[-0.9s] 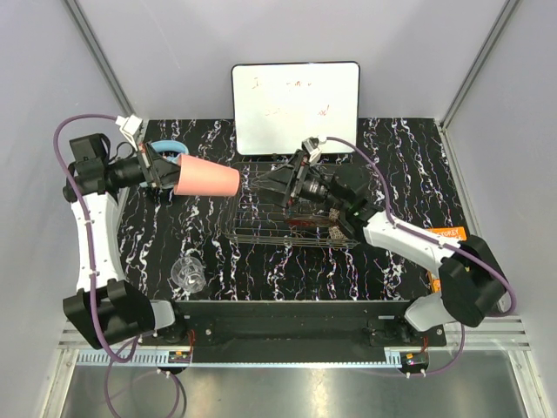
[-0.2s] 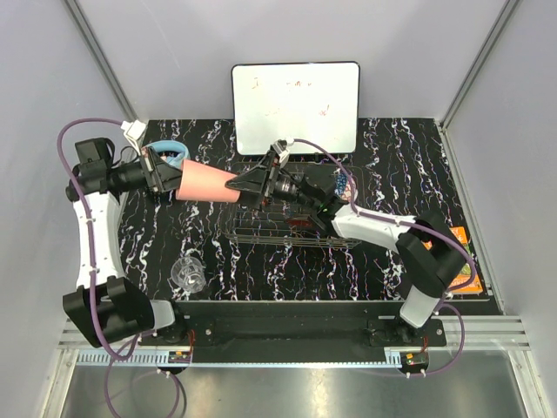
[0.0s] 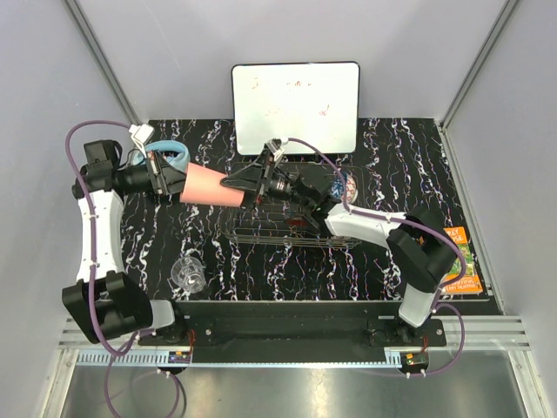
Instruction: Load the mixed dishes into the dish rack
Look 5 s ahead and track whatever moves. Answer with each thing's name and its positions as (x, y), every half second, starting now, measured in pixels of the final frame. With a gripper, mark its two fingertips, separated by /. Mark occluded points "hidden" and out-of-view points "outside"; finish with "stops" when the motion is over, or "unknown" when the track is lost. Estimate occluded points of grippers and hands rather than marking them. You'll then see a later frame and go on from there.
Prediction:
pink plastic cup: (211, 185) (211, 189) (236, 175) (261, 169) (267, 189) (269, 194) (270, 197) (270, 196) (270, 194) (269, 190) (268, 189)
clear drinking glass: (188, 273) (188, 273) (188, 273) (188, 273) (188, 273) (188, 273) (188, 273) (186, 273) (183, 272) (186, 232) (201, 197)
robot's left gripper: (201, 182)/(201, 182) (203, 187)/(203, 187) (188, 183)/(194, 189) (171, 213)/(190, 224) (167, 232)/(187, 244) (164, 245)/(184, 260) (162, 253)/(182, 269) (162, 256)/(180, 273) (176, 265)/(176, 265) (176, 222)/(176, 222) (197, 189)/(197, 189)
robot's right gripper: (222, 183)/(222, 197) (219, 189)/(219, 199) (240, 174)/(252, 179) (256, 164)/(278, 162) (260, 187)/(280, 180) (259, 193)/(279, 185) (254, 195)/(281, 184) (253, 193)/(281, 181) (249, 188)/(280, 174) (266, 211)/(296, 203) (244, 228)/(261, 227)

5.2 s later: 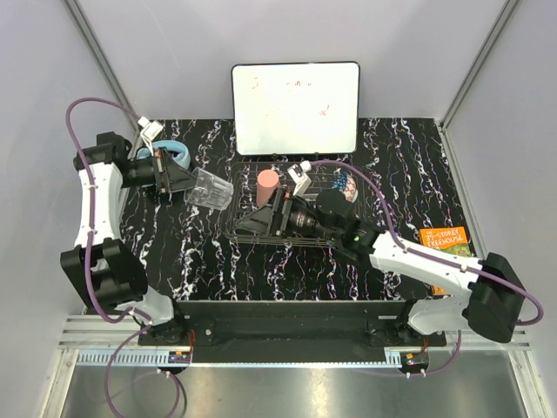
clear drinking glass: (209, 189) (213, 190) (217, 193) (218, 196) (218, 198) (224, 203) (244, 206) (244, 203) (251, 213) (254, 216) (256, 219)
robot's left gripper: (203, 182)/(203, 182) (207, 184)/(207, 184) (211, 188)/(211, 188) (214, 192)/(214, 192) (215, 195)/(215, 195) (218, 201)/(219, 200) (193, 206)/(205, 211) (160, 206)/(185, 212) (159, 208)/(185, 214) (160, 210)/(185, 217) (161, 213)/(186, 220)
robot's right gripper: (237, 224)/(251, 226) (221, 215)/(229, 219) (215, 209)/(220, 211) (220, 201)/(222, 201) (220, 201)/(221, 200) (224, 207)/(233, 204) (242, 210)/(260, 205) (238, 208)/(262, 201) (240, 217)/(262, 207) (250, 222)/(270, 211) (247, 222)/(267, 212)

